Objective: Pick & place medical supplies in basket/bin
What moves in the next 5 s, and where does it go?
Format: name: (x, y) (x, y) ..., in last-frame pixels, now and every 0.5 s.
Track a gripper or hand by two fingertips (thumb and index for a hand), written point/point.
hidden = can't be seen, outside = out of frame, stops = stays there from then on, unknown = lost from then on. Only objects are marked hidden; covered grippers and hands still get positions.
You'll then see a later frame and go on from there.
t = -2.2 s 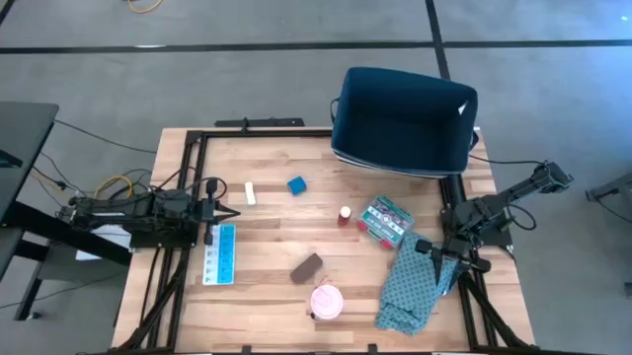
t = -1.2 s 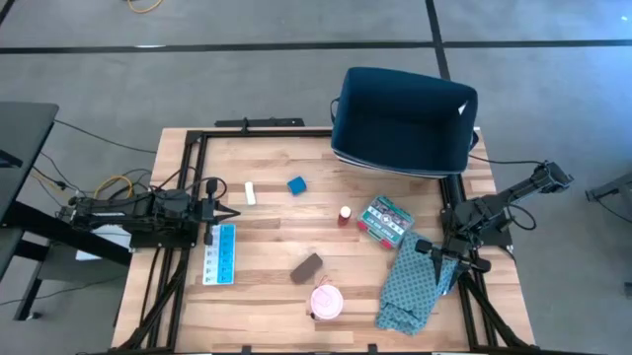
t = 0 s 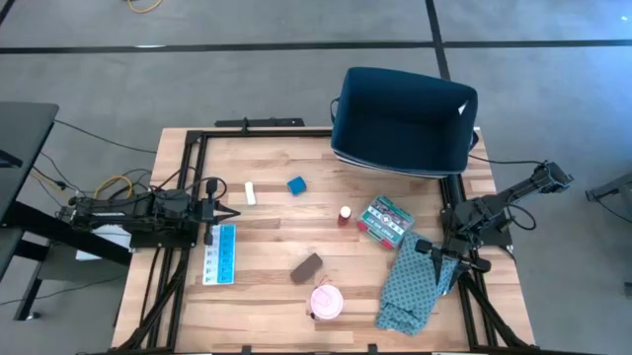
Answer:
robot's left gripper: (241, 214)/(241, 214) (241, 214)/(241, 214) (241, 206)/(241, 206) (241, 211)/(241, 211) (232, 211)/(232, 211) (237, 198)/(237, 198) (237, 189)/(237, 189) (245, 193)/(245, 195) (236, 175)/(240, 180) (233, 168)/(239, 174) (241, 182)/(249, 185)
robot's right gripper: (449, 290)/(438, 286) (449, 290)/(438, 286) (453, 291)/(443, 288) (446, 289)/(435, 285) (438, 281)/(429, 274) (431, 278)/(424, 270) (434, 276)/(427, 269) (444, 267)/(437, 258) (421, 238)/(417, 227) (408, 207)/(407, 197) (379, 196)/(379, 188)

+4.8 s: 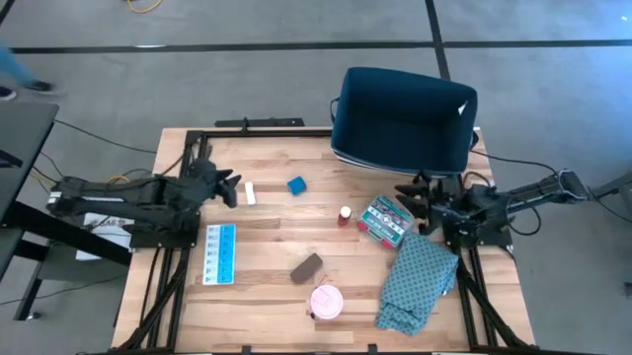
small white tube: (250, 193) hidden hidden (302, 177) (337, 147) (361, 134) (361, 148) (361, 157) stops
passerby's hand: outside outside (196, 16)/(200, 24) (222, 53)/(218, 57) (378, 50)/(373, 57) outside outside outside outside outside outside
robot's left gripper: (235, 171)/(243, 176) (244, 191)/(253, 195) (246, 193)/(254, 195) (272, 193)/(273, 194) (338, 145)/(340, 146) (381, 141)/(383, 145) (369, 125)/(375, 134) (366, 109)/(372, 120) (311, 120)/(316, 134) (294, 135)/(302, 149) (293, 144)/(300, 159)
robot's right gripper: (394, 195)/(393, 187) (365, 195)/(366, 187) (363, 191)/(365, 184) (364, 190)/(366, 182) (363, 191)/(364, 183) (366, 204)/(366, 196) (368, 206)/(368, 198) (358, 205)/(360, 197) (343, 229)/(344, 216) (334, 218)/(339, 205) (335, 215)/(341, 203)

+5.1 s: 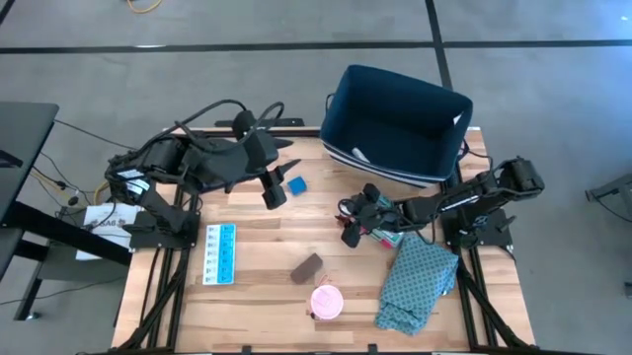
red bottle with white cap: (344, 216) (344, 216) (344, 216) (343, 215) (343, 214) (339, 213) (355, 175) (389, 118) hidden hidden (404, 163)
robot's left gripper: (293, 143)/(300, 158) (292, 142)/(299, 157) (292, 142)/(299, 157) (292, 142)/(299, 157) (292, 142)/(298, 157) (291, 142)/(298, 157) (288, 139)/(295, 154) (283, 141)/(291, 156) (283, 142)/(291, 156) (280, 143)/(287, 157) (262, 144)/(270, 157)
robot's right gripper: (335, 216)/(341, 204) (336, 215)/(342, 203) (336, 215)/(342, 202) (338, 218)/(343, 204) (340, 218)/(345, 205) (341, 215)/(343, 209) (334, 184)/(337, 176) (406, 126)/(413, 121) (400, 135)/(407, 130) (400, 140)/(409, 131) (390, 121)/(401, 109)

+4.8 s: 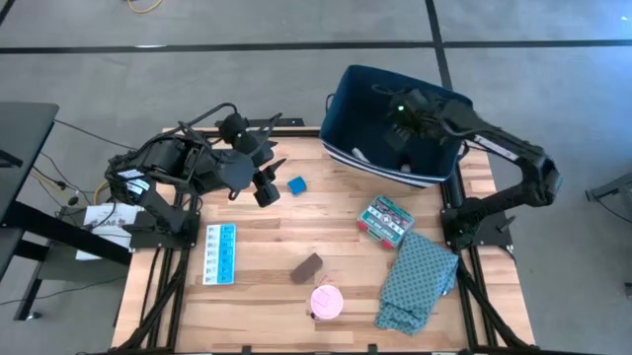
small blue box: (296, 185) (296, 185) (296, 185) (296, 185) (297, 182) (298, 179) (306, 190) (314, 206) (314, 204) (313, 197) (319, 195)
robot's left gripper: (276, 144)/(284, 159) (248, 146)/(257, 159) (249, 184)/(257, 194) (291, 183)/(297, 192) (295, 176)/(299, 185) (291, 177)/(294, 182) (310, 186)/(310, 186) (306, 192)/(307, 194) (318, 206)/(319, 218) (304, 190)/(309, 201) (314, 195)/(316, 202)
robot's right gripper: (395, 125)/(406, 115) (399, 144)/(407, 131) (391, 205)/(393, 192) (371, 225)/(374, 212) (362, 231)/(365, 217) stops

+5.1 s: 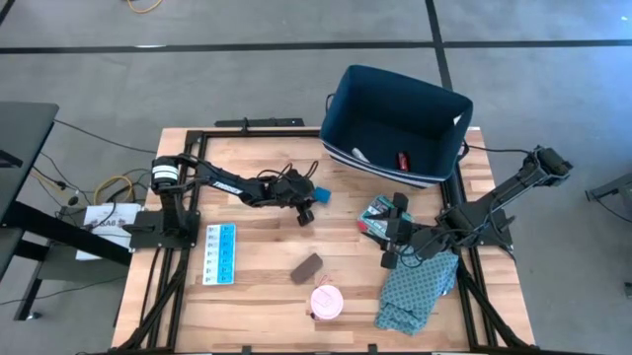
small blue box: (321, 195) (324, 196) (323, 195) (323, 194) (323, 194) (325, 195) (327, 196) (332, 198) (349, 167) (357, 120) hidden
robot's left gripper: (315, 196)/(316, 200) (317, 200)/(318, 203) (316, 197)/(319, 205) (315, 189)/(319, 201) (320, 188)/(322, 203) (323, 187)/(325, 202) (325, 193)/(328, 204) (331, 199)/(333, 205) (350, 163)/(353, 168) (354, 119)/(357, 126) (348, 119)/(354, 130)

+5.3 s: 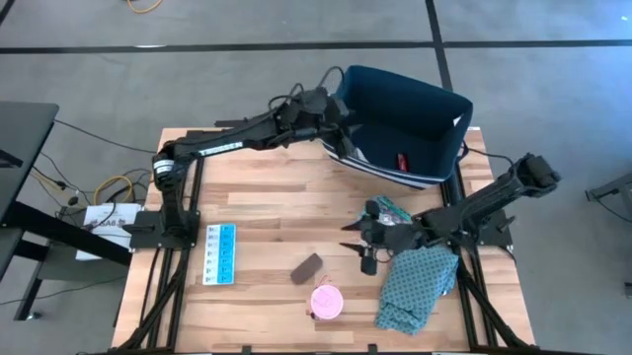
brown bandage roll: (306, 268) (306, 268) (306, 268) (306, 268) hidden hidden (375, 135) (390, 123) (370, 143) (362, 151) (362, 151)
clear jar with pink lid: (326, 302) (326, 302) (326, 302) (324, 306) (318, 316) (310, 320) (305, 319) (312, 320) stops
robot's left gripper: (355, 113)/(361, 125) (330, 128)/(335, 143) (282, 158)/(287, 175) (273, 180)/(278, 196) (261, 187)/(268, 203) (253, 184)/(261, 199) (253, 189)/(261, 204) (252, 197)/(259, 213) (259, 218)/(266, 233) (278, 252)/(285, 265) (287, 292)/(290, 305)
robot's right gripper: (339, 244)/(341, 231) (312, 264)/(308, 249) (298, 277)/(293, 263) (304, 281)/(300, 269) (301, 272)/(298, 266) (310, 229)/(309, 224) (371, 144)/(374, 138) (384, 129)/(392, 121) (380, 131)/(387, 122) (380, 123)/(387, 112) (379, 159)/(382, 146)

